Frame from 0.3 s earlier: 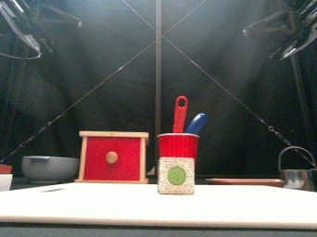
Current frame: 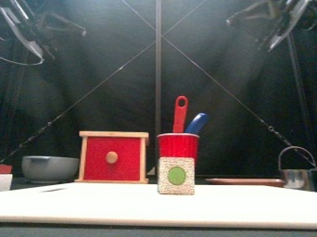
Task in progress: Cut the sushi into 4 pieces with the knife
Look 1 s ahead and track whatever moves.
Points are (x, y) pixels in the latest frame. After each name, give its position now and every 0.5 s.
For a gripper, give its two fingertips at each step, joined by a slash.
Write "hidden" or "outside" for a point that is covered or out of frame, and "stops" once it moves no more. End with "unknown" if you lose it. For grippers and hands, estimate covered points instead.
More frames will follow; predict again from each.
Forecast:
left black gripper: (84, 34)/(54, 59) (87, 43)/(56, 65) (86, 46)/(55, 68)
right black gripper: (228, 23)/(258, 49) (183, 44)/(216, 51) (176, 92)/(189, 83)

